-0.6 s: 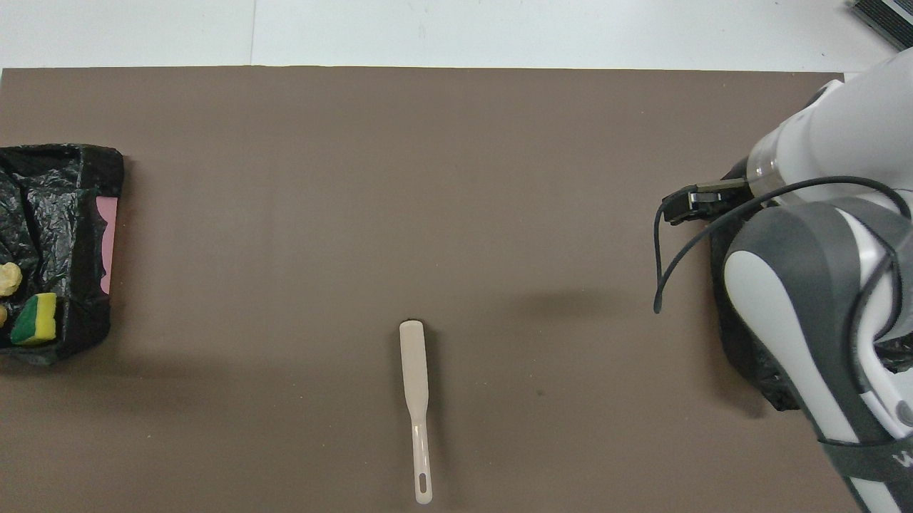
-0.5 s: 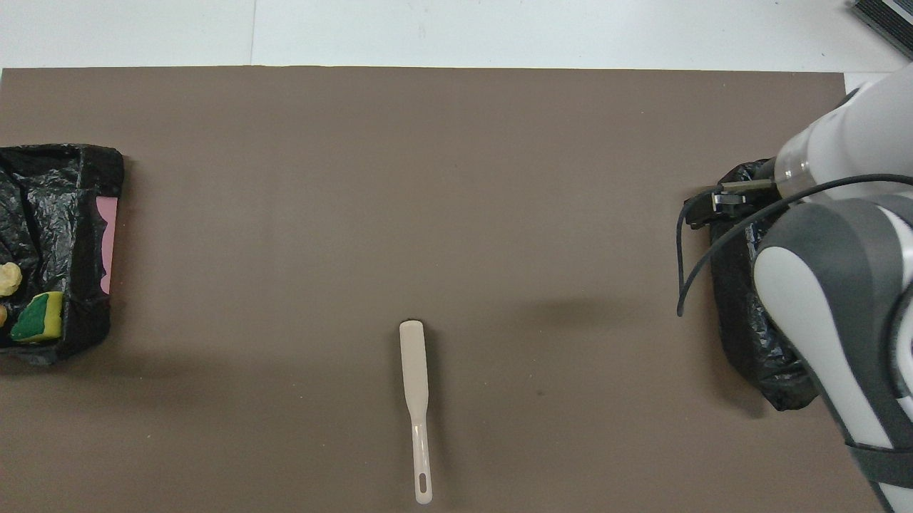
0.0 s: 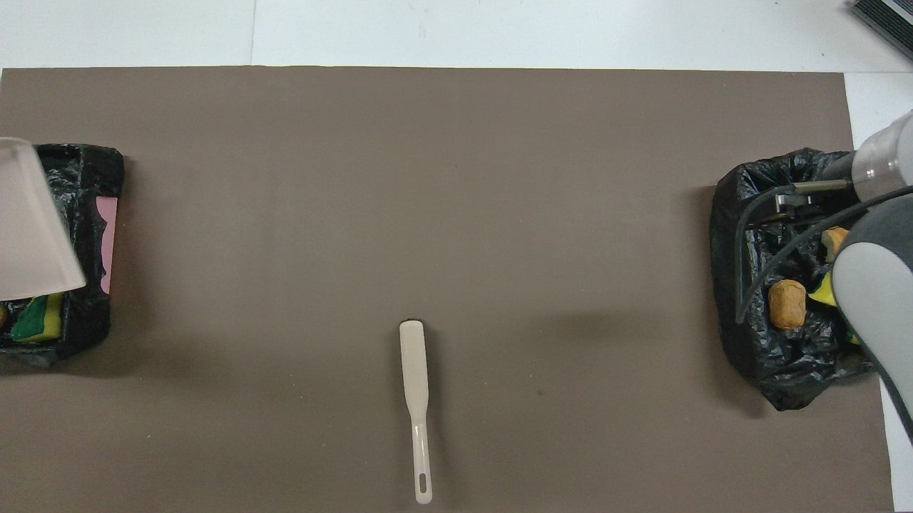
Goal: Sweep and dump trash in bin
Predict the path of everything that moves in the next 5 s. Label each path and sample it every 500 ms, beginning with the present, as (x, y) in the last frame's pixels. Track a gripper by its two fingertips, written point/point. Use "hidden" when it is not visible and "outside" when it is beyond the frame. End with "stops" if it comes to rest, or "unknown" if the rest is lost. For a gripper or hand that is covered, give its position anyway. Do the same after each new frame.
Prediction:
beige plastic dustpan: (14, 225) (116, 187) (223, 161) (321, 157) (372, 159) (389, 168) (399, 175) stops
robot's left gripper: outside (79, 238)/(63, 222) (255, 229)/(236, 221) (346, 227)/(328, 224) (380, 224)/(361, 224) (405, 235)/(387, 235) (406, 238)/(384, 238) (394, 215)/(339, 216) (266, 189)/(200, 183) (122, 207)/(39, 199) (86, 223)/outside
robot's right gripper: (820, 219)/(745, 220) (835, 235)/(759, 233) (838, 243)/(763, 241) stops

